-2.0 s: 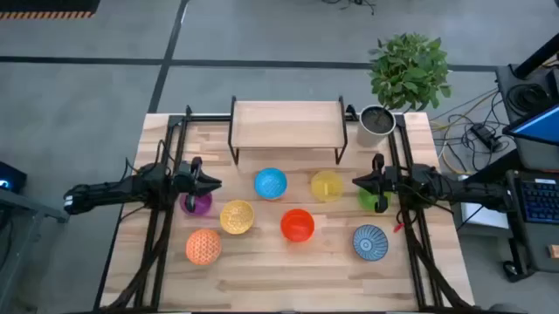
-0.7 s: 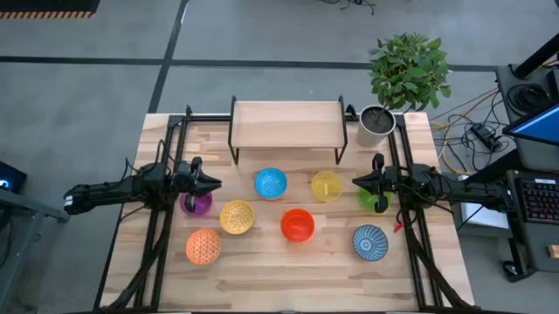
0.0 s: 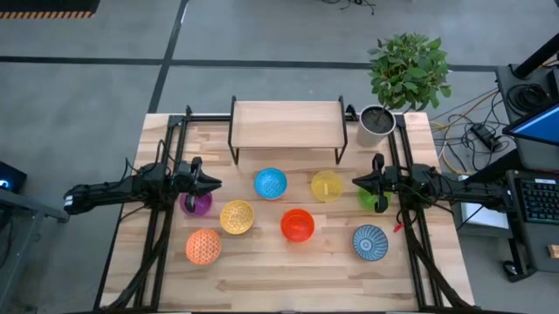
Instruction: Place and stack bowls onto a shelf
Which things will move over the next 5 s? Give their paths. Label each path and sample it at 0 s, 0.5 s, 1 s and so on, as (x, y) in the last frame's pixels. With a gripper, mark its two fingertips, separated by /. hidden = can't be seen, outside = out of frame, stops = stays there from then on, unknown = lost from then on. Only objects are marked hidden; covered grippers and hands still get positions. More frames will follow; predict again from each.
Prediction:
robot's left gripper: (222, 183)/(221, 185) (222, 183)/(221, 185) (222, 183)/(221, 185) (217, 177)/(217, 179) (192, 157)/(191, 159) (196, 138)/(197, 140) (186, 132)/(188, 134) (184, 131)/(186, 133) stops
robot's right gripper: (351, 183)/(351, 183) (351, 183)/(351, 183) (351, 183)/(351, 183) (351, 182)/(351, 182) (351, 175)/(351, 175) (328, 173)/(328, 173) (297, 177)/(297, 177) (268, 186)/(268, 186) (252, 203)/(252, 203) (244, 215)/(244, 213) (246, 230)/(242, 219)

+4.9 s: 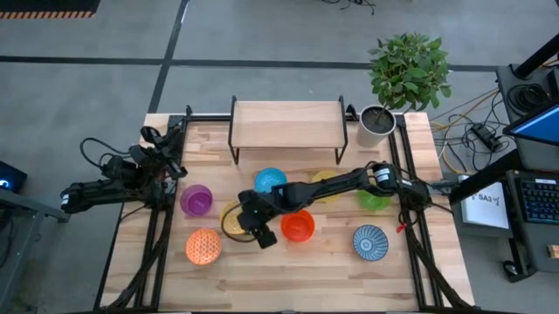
yellow patterned bowl: (237, 217) (237, 217) (240, 214) (244, 210) (243, 180) (261, 128) (266, 119) (267, 119) (266, 121) stops
robot's right gripper: (245, 231)/(240, 220) (248, 234)/(244, 225) (248, 230)/(247, 227) (246, 226)/(246, 226) (241, 192)/(241, 192) (259, 141)/(259, 141) (263, 132)/(264, 132) (263, 134)/(263, 132) (262, 136)/(263, 130) (259, 132)/(261, 122) (285, 138)/(285, 138)

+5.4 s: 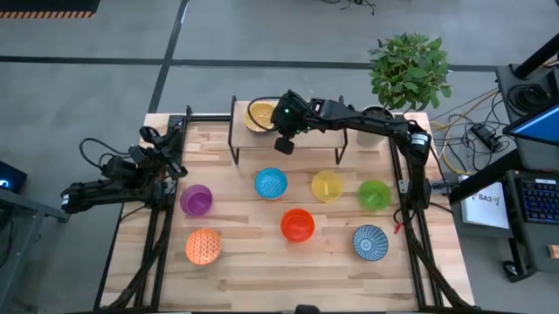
translucent yellow bowl: (327, 186) (327, 186) (327, 186) (327, 186) (327, 186) (325, 185) (317, 186) (295, 190) (308, 196) stops
robot's right gripper: (277, 127)/(277, 126) (276, 127)/(276, 127) (285, 169)/(285, 169) (296, 189)/(302, 183) (306, 191)/(314, 187) (307, 191)/(311, 189) (303, 195)/(303, 194) (280, 194)/(281, 194) (279, 190)/(279, 190) (299, 203)/(304, 197) (290, 205)/(295, 198)

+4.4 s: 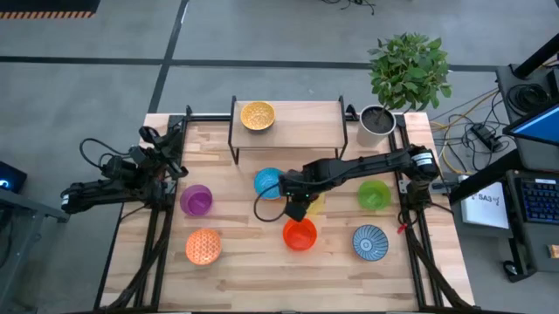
translucent yellow bowl: (309, 199) (309, 198) (308, 197) (304, 185) (296, 166) (297, 138) (307, 115) (309, 118) stops
robot's left gripper: (180, 129)/(182, 131) (180, 129)/(182, 131) (180, 129)/(182, 131) (180, 129)/(182, 131) (180, 129)/(182, 131) (180, 129)/(182, 131) (181, 129)/(182, 131) (181, 129)/(182, 131) (181, 129)/(182, 131) (181, 129)/(182, 131) (193, 151)/(194, 153)
robot's right gripper: (299, 201)/(302, 196) (290, 205)/(296, 198) (290, 205)/(295, 200) (297, 202)/(297, 202) (285, 202)/(285, 202) (294, 152)/(294, 152) (305, 127)/(305, 127) (305, 133)/(305, 133) (300, 133)/(301, 129) (294, 132)/(297, 125) (288, 181)/(289, 175)

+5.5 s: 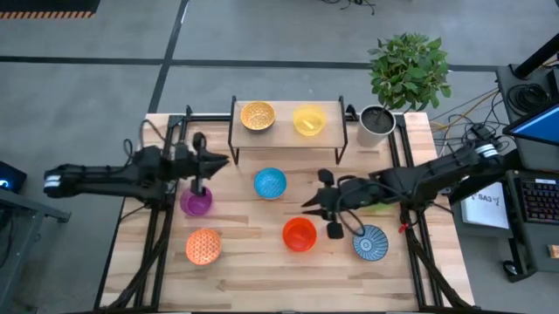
bright blue bowl: (271, 183) (271, 183) (271, 183) (271, 183) (271, 183) (271, 183) (268, 184) (273, 181) (270, 132) hidden hidden
robot's left gripper: (230, 159)/(230, 161) (261, 187)/(261, 189) (269, 206)/(269, 209) (269, 202)/(269, 204) (270, 192)/(271, 200) (268, 194)/(269, 203) (269, 202)/(269, 202) (273, 199)/(273, 199) (267, 151)/(267, 151) (256, 122)/(256, 122) (256, 126)/(256, 126)
robot's right gripper: (303, 211)/(302, 207) (320, 213)/(319, 210) (324, 216)/(324, 212) stops

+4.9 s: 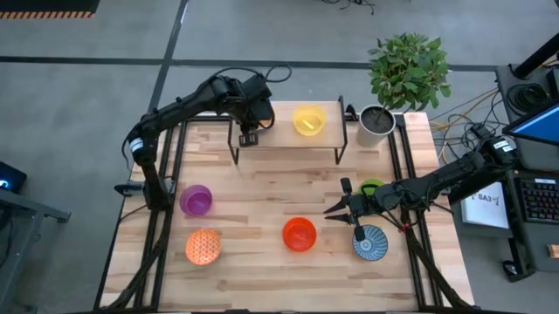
robot's left gripper: (256, 125)/(256, 125) (258, 127)/(258, 128) (259, 122)/(260, 127) (268, 113)/(269, 121) (272, 113)/(272, 113) (264, 114)/(264, 114) (266, 117)/(266, 117) (266, 117)/(266, 117) (266, 157)/(266, 157) (255, 189)/(255, 189) (233, 165)/(233, 165)
robot's right gripper: (324, 217)/(324, 214) (324, 217)/(324, 214) (324, 217)/(324, 214) (324, 217)/(324, 214) (324, 217)/(323, 214) (324, 217)/(323, 213) (324, 217)/(323, 213) (324, 217)/(323, 213) (323, 213)/(323, 210) (319, 208)/(319, 205) (307, 215)/(308, 212)

